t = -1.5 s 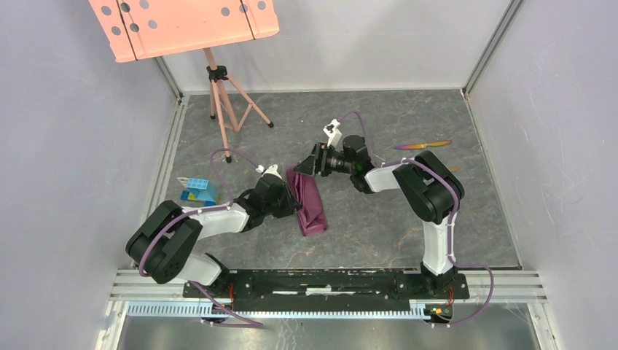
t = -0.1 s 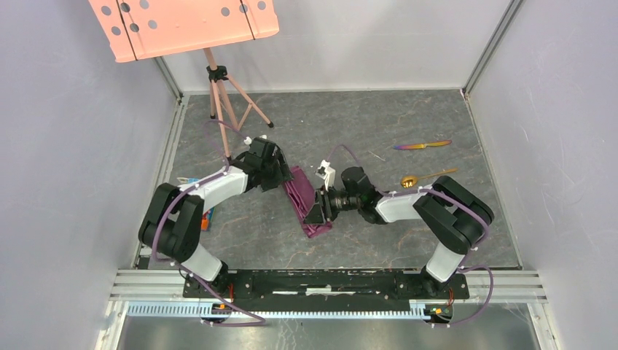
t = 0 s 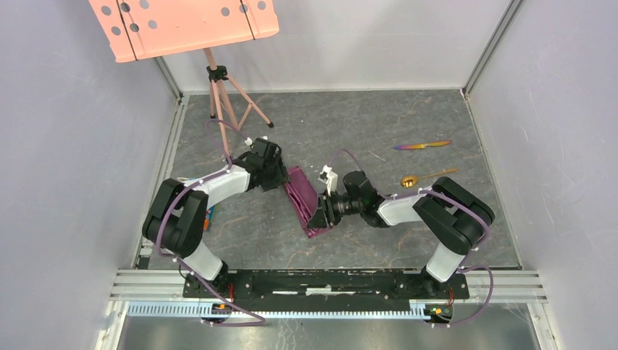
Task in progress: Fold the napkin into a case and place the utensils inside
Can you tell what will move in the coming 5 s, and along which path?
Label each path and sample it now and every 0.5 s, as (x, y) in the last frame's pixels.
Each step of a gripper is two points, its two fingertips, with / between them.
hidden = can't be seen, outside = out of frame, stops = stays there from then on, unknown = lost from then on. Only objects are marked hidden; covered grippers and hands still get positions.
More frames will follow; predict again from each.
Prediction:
robot's left gripper: (277, 185)/(290, 180) (274, 181)/(290, 175) (268, 176)/(276, 170) (278, 176)/(281, 174) (281, 176)/(282, 176) stops
robot's right gripper: (308, 225)/(311, 223) (309, 228)/(313, 223) (290, 181)/(298, 177) (291, 178)/(299, 175) (287, 179)/(294, 176) (290, 177)/(292, 176) (287, 175)/(287, 175) (282, 176)/(282, 176) (280, 179)/(283, 178) (280, 187)/(287, 180) (283, 184)/(293, 174)

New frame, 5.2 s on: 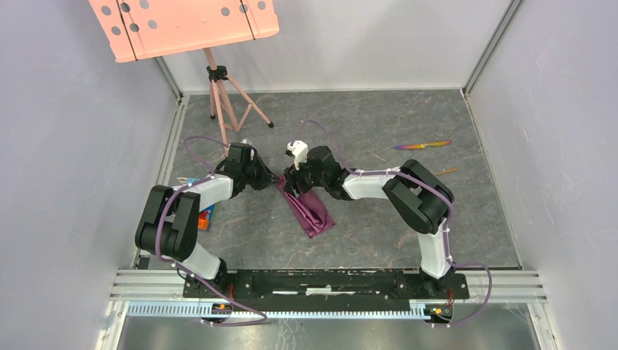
robot's right gripper: (284, 188)/(294, 179) (282, 191)/(291, 182) (286, 186)/(288, 184) (292, 180)/(292, 180) (296, 179)/(296, 179) (296, 179)/(296, 179) (295, 179)/(295, 179) (295, 179)/(295, 179) (296, 180)/(296, 180) (295, 189)/(295, 189) (291, 192)/(296, 189)

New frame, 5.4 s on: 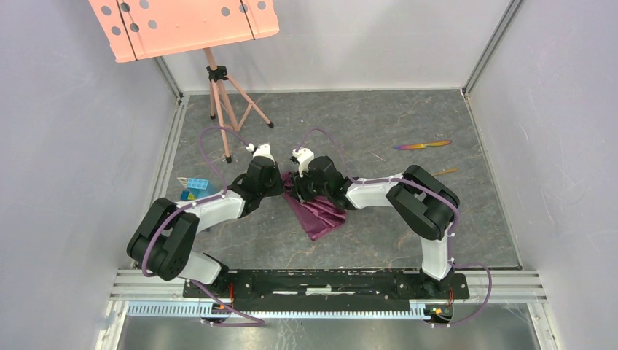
robot's left gripper: (283, 182)/(283, 182) (284, 183)/(284, 183) (285, 181)/(285, 181) (284, 184)/(284, 184) (278, 186)/(283, 185) (271, 190)/(276, 188) (278, 188)/(280, 188) (277, 192)/(279, 191) (277, 193)/(281, 191) (264, 194)/(274, 189) (267, 186)/(277, 180)
robot's right gripper: (291, 193)/(297, 188) (289, 188)/(290, 187) (291, 185)/(291, 185) (282, 185)/(283, 185) (285, 188)/(292, 185) (289, 186)/(291, 185) (284, 186)/(284, 186) (286, 182)/(286, 182) (281, 182)/(283, 182) (281, 183)/(289, 180) (286, 176)/(290, 175)

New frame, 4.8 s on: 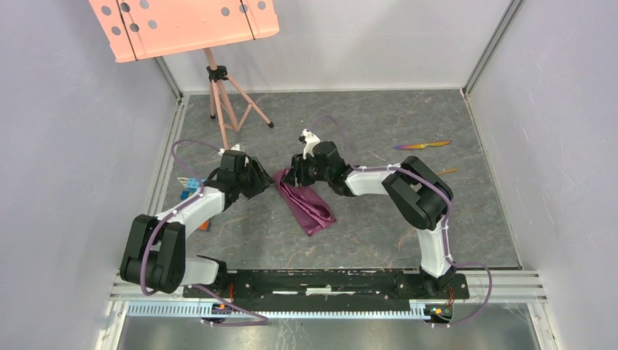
robot's left gripper: (264, 188)/(275, 182) (270, 187)/(278, 181) (269, 185)/(279, 178) (267, 185)/(276, 178) (268, 187)/(276, 181) (268, 186)/(276, 180) (268, 189)/(276, 183) (265, 193)/(273, 187) (265, 195)/(274, 189) (260, 196)/(275, 188) (275, 225)/(286, 217)
robot's right gripper: (285, 179)/(292, 177) (284, 179)/(285, 179) (282, 184)/(284, 183) (283, 183)/(285, 182) (282, 183)/(283, 183) (280, 185)/(281, 184) (278, 189)/(278, 189) (278, 185)/(282, 182) (283, 198)/(285, 197) (284, 197)/(294, 186) (303, 216)/(311, 195)

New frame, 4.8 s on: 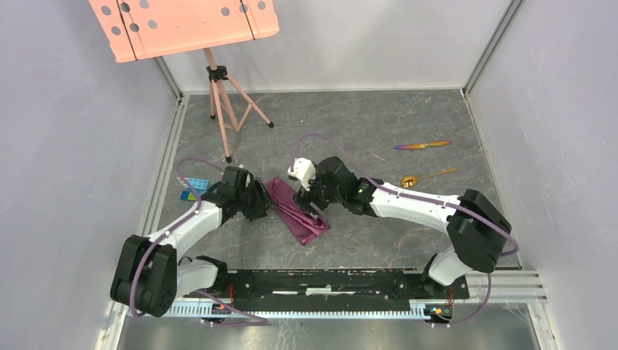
robot's left gripper: (267, 214)/(279, 207) (281, 227)/(288, 221) (285, 224)/(289, 220) (288, 223)/(290, 221) (292, 221)/(292, 221) (291, 221)/(291, 221) (293, 220)/(293, 220) (288, 223)/(288, 222) (278, 197)/(278, 197) (282, 204)/(282, 204) (281, 205)/(281, 205)
robot's right gripper: (301, 208)/(310, 188) (302, 224)/(308, 204) (305, 225)/(309, 210) (308, 222)/(310, 213) (305, 218)/(305, 218) (304, 223)/(304, 223) (301, 222)/(301, 222) (300, 221)/(300, 221) (300, 220)/(300, 220) (299, 222)/(300, 220) (293, 216)/(300, 208)

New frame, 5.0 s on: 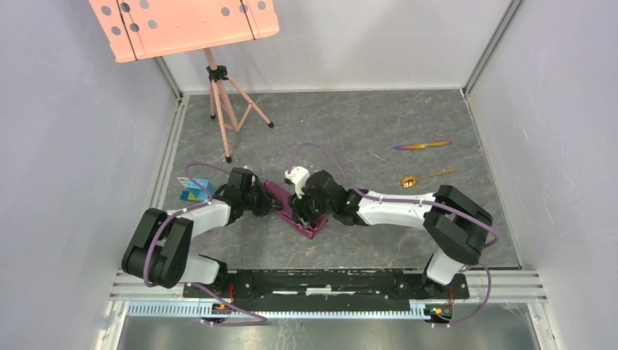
purple napkin: (295, 209) (295, 209) (292, 210) (287, 211) (282, 213) stops
robot's left gripper: (281, 205)/(281, 205) (281, 205)/(281, 205) (277, 206)/(277, 206) (259, 191)/(268, 186) (239, 193)/(247, 187) (247, 196)/(249, 195) (253, 198)/(254, 197) (253, 201)/(255, 199) (252, 202)/(255, 199) (247, 204)/(255, 197) (240, 216)/(251, 206)
robot's right gripper: (293, 216)/(300, 208) (301, 225)/(302, 224) (283, 210)/(285, 208) (288, 217)/(291, 214) (260, 195)/(263, 192) (258, 201)/(258, 201) (257, 205)/(257, 205) (256, 208)/(257, 207) (258, 210)/(258, 210) (264, 207)/(267, 202) (281, 226)/(286, 207)

